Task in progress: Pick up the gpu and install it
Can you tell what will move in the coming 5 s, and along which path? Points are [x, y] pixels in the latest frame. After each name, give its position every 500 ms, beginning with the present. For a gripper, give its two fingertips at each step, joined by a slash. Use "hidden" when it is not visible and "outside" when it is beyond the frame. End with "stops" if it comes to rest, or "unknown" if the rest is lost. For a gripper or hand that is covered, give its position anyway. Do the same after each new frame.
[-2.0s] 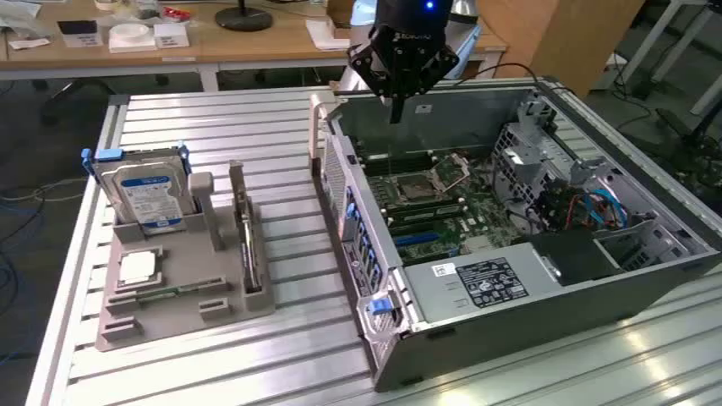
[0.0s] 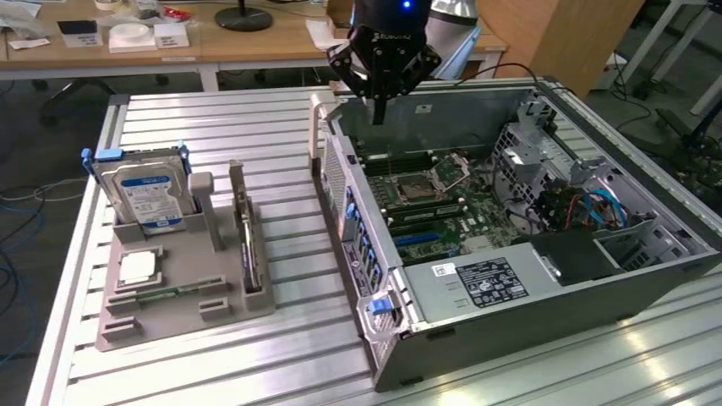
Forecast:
black two-finger gripper: [376, 123]/[380, 123] [368, 124]/[373, 124] [360, 125]/[365, 125] [352, 125]/[357, 125] [343, 126]/[347, 126] [332, 128]/[337, 128] [320, 129]/[326, 129] [307, 131]/[313, 131] [294, 132]/[301, 132] [281, 134]/[288, 134] [266, 137]/[273, 137]

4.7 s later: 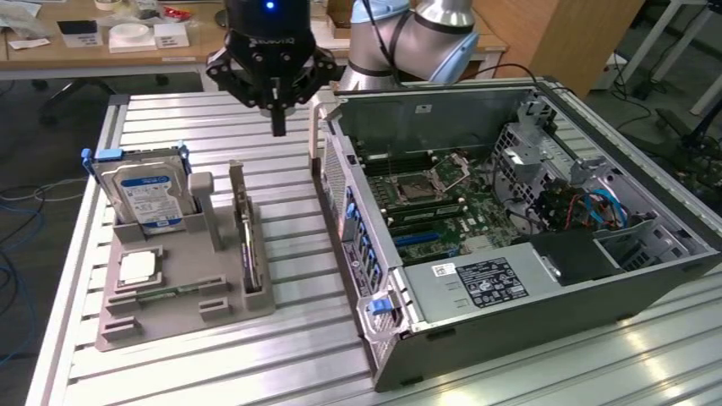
black two-finger gripper: [275, 135]/[282, 135] [260, 137]/[267, 137] [246, 140]/[252, 140] [232, 142]/[238, 142] [218, 144]/[225, 143] [213, 144]/[220, 144] [212, 144]/[219, 144] [212, 144]/[219, 144] [208, 145]/[223, 144] [199, 145]/[231, 142] [191, 145]/[239, 141]

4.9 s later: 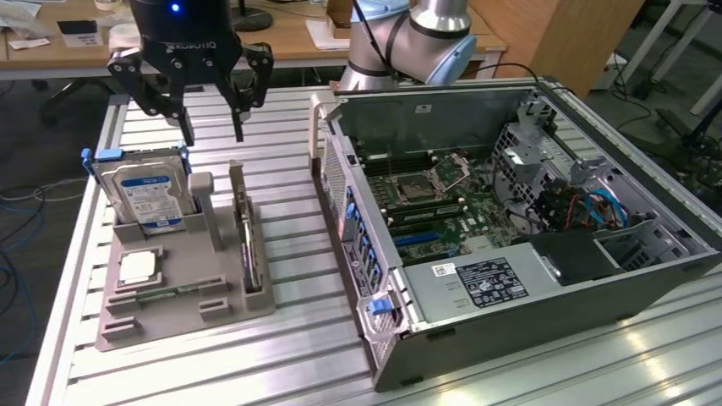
black two-finger gripper: [191, 144]/[239, 141] [190, 146]/[240, 142] [190, 149]/[242, 144] [191, 156]/[242, 151] [193, 162]/[243, 156] [194, 167]/[244, 161] [196, 171]/[245, 165] [197, 175]/[246, 169] [199, 179]/[247, 173] [201, 185]/[248, 178] [203, 190]/[249, 184]

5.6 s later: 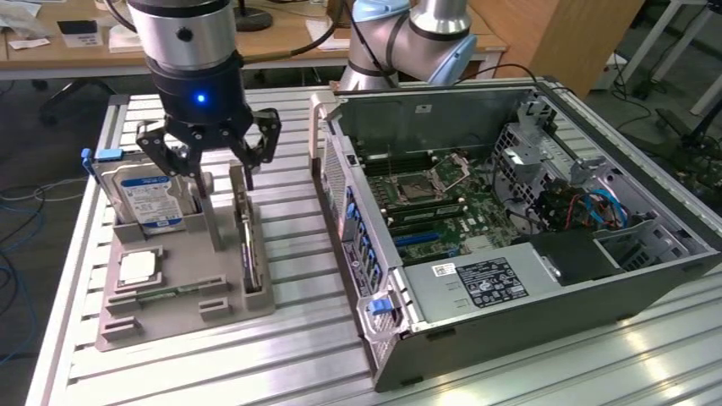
black two-finger gripper: [204, 196]/[250, 189] [205, 202]/[252, 195] [206, 208]/[253, 201] [208, 214]/[253, 207] [209, 220]/[254, 213] [210, 225]/[256, 218] [212, 229]/[257, 222] [213, 233]/[258, 226] [215, 237]/[259, 230] [217, 242]/[260, 234] [219, 246]/[262, 239]

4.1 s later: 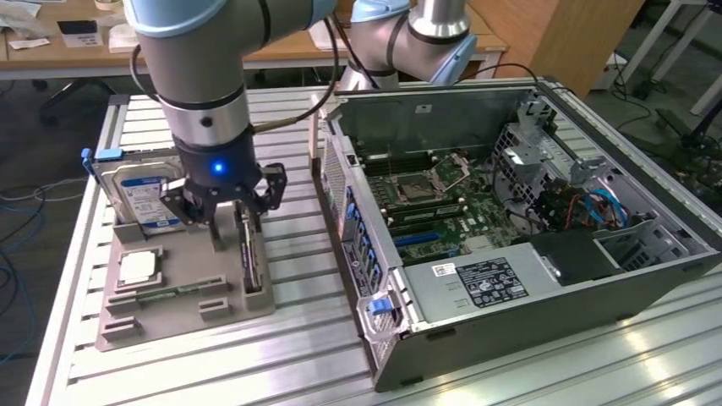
black two-finger gripper: [215, 238]/[259, 231] [217, 242]/[261, 235] [219, 247]/[262, 239] [221, 251]/[263, 244] [224, 255]/[265, 247] [226, 257]/[266, 249] [227, 258]/[266, 250] [231, 258]/[263, 253] stops

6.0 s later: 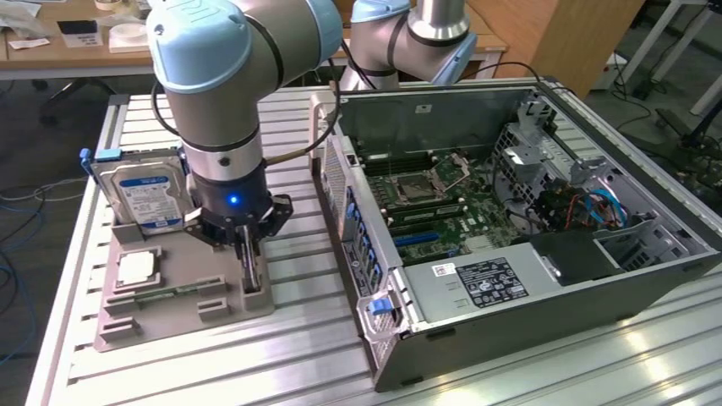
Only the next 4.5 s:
graphics card: [245, 233] [245, 232] [245, 231] [245, 230] [243, 224] [242, 217] [240, 210] [238, 202] [236, 191] [235, 184]
black two-finger gripper: [239, 258]/[257, 255] [239, 257]/[257, 254] [239, 256]/[257, 253] [239, 255]/[257, 252] [238, 249]/[256, 246] [236, 242]/[255, 238] [234, 234]/[253, 231] [233, 227]/[252, 224] [230, 217]/[250, 214] [229, 211]/[249, 208]

